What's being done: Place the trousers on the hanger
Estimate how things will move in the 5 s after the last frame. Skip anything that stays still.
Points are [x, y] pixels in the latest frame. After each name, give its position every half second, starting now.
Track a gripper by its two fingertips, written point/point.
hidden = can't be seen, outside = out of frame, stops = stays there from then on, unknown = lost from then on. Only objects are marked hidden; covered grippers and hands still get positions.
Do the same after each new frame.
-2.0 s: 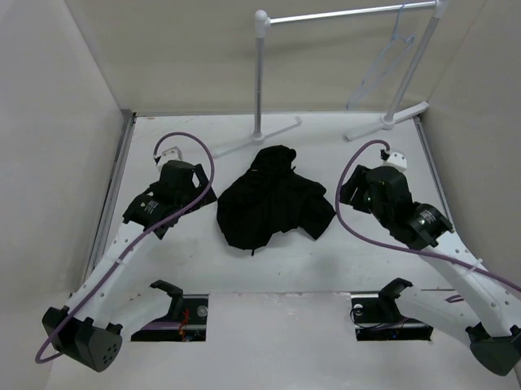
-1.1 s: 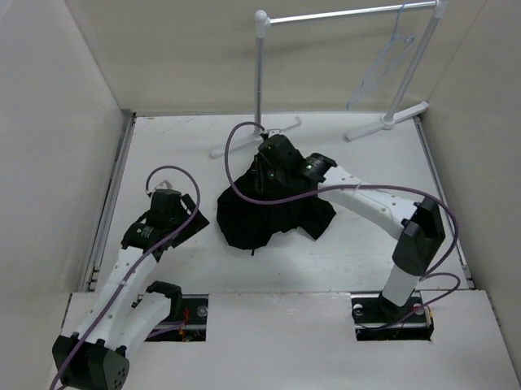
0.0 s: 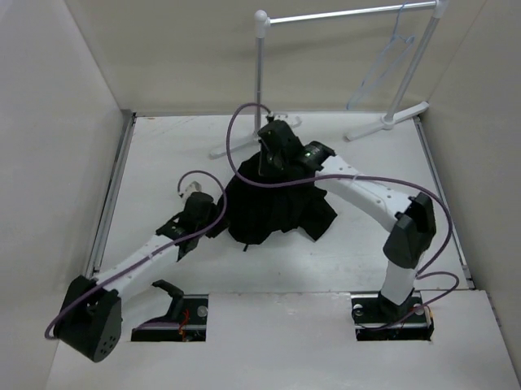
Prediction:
black trousers: [274, 198] [214, 155] [251, 218] [267, 229] [271, 229] [268, 222] [261, 204] [262, 193] [262, 193] [264, 193] [270, 192]
robot's left gripper: [229, 221]/[231, 219] [135, 113]/[138, 110] [172, 206]/[192, 196] [141, 228]/[155, 208] [153, 220]/[157, 211] [136, 202]/[137, 200] [150, 135]/[165, 123] [140, 183]/[151, 169] [152, 201]/[158, 185] [145, 171]/[146, 168] [131, 172]/[133, 168]
robot's right gripper: [260, 168]/[260, 168] [313, 88]/[313, 88] [355, 210]/[355, 210] [373, 201]/[373, 201] [373, 204]/[373, 204] [375, 205]/[375, 205] [381, 162]/[384, 167] [351, 175]/[351, 175] [359, 200]/[372, 215] [379, 207]/[379, 207] [400, 193]/[400, 194]

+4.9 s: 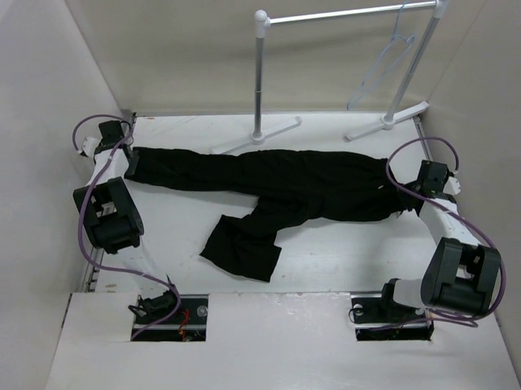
black trousers: [270, 192] [268, 192] [268, 192] [266, 192] [258, 192] [256, 192] [251, 196] [249, 193] [260, 187] [256, 189] [251, 185]
robot's left gripper: [133, 168]/[133, 166] [140, 187]/[147, 173] [188, 259]/[202, 245] [207, 259]/[212, 254] [162, 193]/[163, 191] [144, 209]/[146, 208] [130, 241]/[132, 239] [142, 207]/[144, 206] [129, 161]/[131, 159] [140, 165]/[142, 164] [139, 163]/[141, 161]
robot's right gripper: [401, 194]/[401, 194] [396, 168]/[404, 188] [353, 190]/[354, 191] [337, 209]/[351, 219] [355, 210]/[359, 214] [359, 201]/[366, 211] [377, 196]/[387, 211] [378, 218]/[378, 218] [399, 180]/[403, 186] [362, 222]/[375, 236] [373, 211]/[373, 211]

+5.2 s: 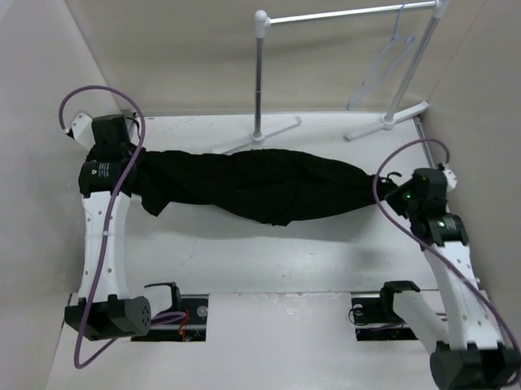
black trousers: [248, 184] [243, 203] [241, 205] [240, 205] [240, 205] [241, 204] [244, 200] [245, 194] stops
robot's left gripper: [131, 155]/[132, 153] [127, 159]/[129, 157] [124, 173]/[128, 170] [120, 147]/[135, 137] [159, 166]/[172, 160] [163, 162]/[164, 161] [161, 156]/[172, 146] [164, 148]/[165, 147] [154, 152]/[162, 140] [135, 230]/[139, 216] [150, 237]/[151, 234]
robot's right gripper: [388, 193]/[388, 193] [389, 216]/[389, 216] [370, 227]/[380, 239] [384, 204]/[385, 206] [380, 204]/[390, 216] [368, 207]/[368, 208] [377, 163]/[377, 163] [386, 141]/[387, 141] [385, 149]/[386, 154] [350, 197]/[356, 203] [339, 216]/[351, 225]

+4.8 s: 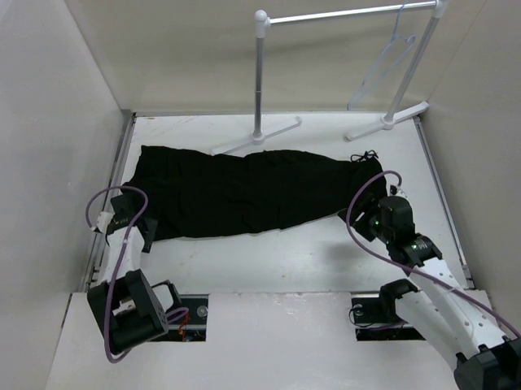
black trousers: [244, 192] [248, 188] [235, 199] [234, 199] [234, 199] [235, 199] [242, 206] [244, 206] [245, 206] [258, 199] [258, 199]
robot's left gripper: [149, 244]/[152, 231] [137, 220]/[138, 218] [123, 267]/[127, 250] [130, 213]/[141, 197] [168, 187]/[177, 178] [183, 207]/[193, 199] [173, 200]/[182, 190] [173, 175]/[184, 164] [175, 189]/[186, 179] [157, 183]/[167, 171] [157, 172]/[164, 164]
robot's right gripper: [339, 213]/[351, 222] [341, 216]/[353, 225] [340, 218]/[354, 229] [358, 208]/[369, 221] [359, 168]/[372, 181] [369, 175]/[369, 175] [366, 245]/[372, 252] [377, 192]/[391, 206] [372, 195]/[372, 195] [388, 164]/[388, 164] [389, 148]/[393, 164]

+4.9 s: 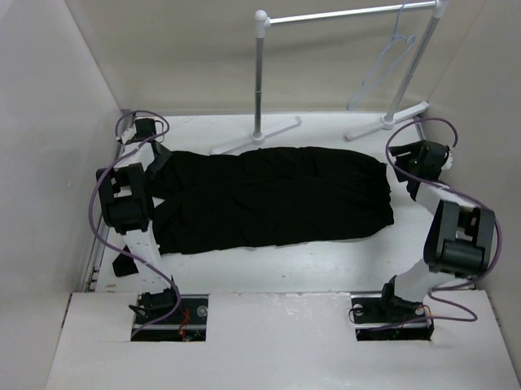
robot's left gripper: [156, 174]/[165, 162] [142, 165]/[152, 152] [120, 239]/[127, 216] [134, 259]/[135, 248] [117, 178]/[118, 176] [124, 249]/[124, 246] [120, 245]/[125, 227] [134, 256]/[141, 238] [137, 273]/[144, 255] [141, 278]/[144, 265] [136, 251]/[137, 247]
robot's right gripper: [390, 148]/[393, 163] [360, 180]/[369, 195] [331, 226]/[336, 229] [308, 237]/[323, 239] [312, 231]/[326, 234] [317, 225]/[333, 230] [367, 222]/[375, 232] [370, 235]/[371, 236] [401, 221]/[401, 222] [386, 218]/[387, 219] [394, 220]/[394, 220]

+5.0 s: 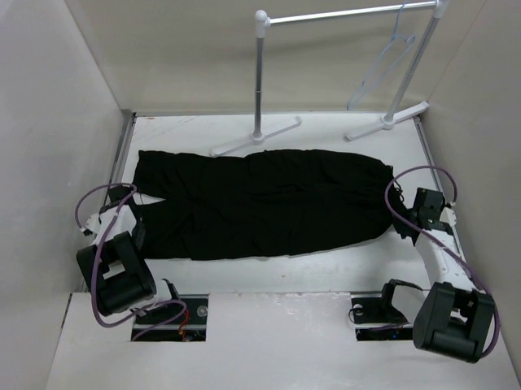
black trousers: [256, 206] [256, 206] [256, 206] [262, 190] [261, 181] [264, 171] stops
robot's left gripper: [136, 251]/[137, 247] [128, 261]/[133, 245] [138, 263]/[139, 261] [119, 221]/[119, 219] [122, 174]/[123, 172] [131, 140]/[135, 136] [121, 162]/[132, 149] [149, 191]/[155, 177] [147, 188]/[152, 175] [144, 180]/[148, 169] [141, 175]/[142, 173]
robot's right gripper: [394, 220]/[394, 220] [397, 217]/[397, 217] [396, 216]/[396, 216] [403, 212]/[403, 212] [399, 175]/[399, 175] [393, 149]/[395, 153] [398, 152]/[399, 155] [367, 180]/[374, 190] [364, 184]/[372, 194] [359, 185]/[367, 194] [360, 189]/[370, 202]

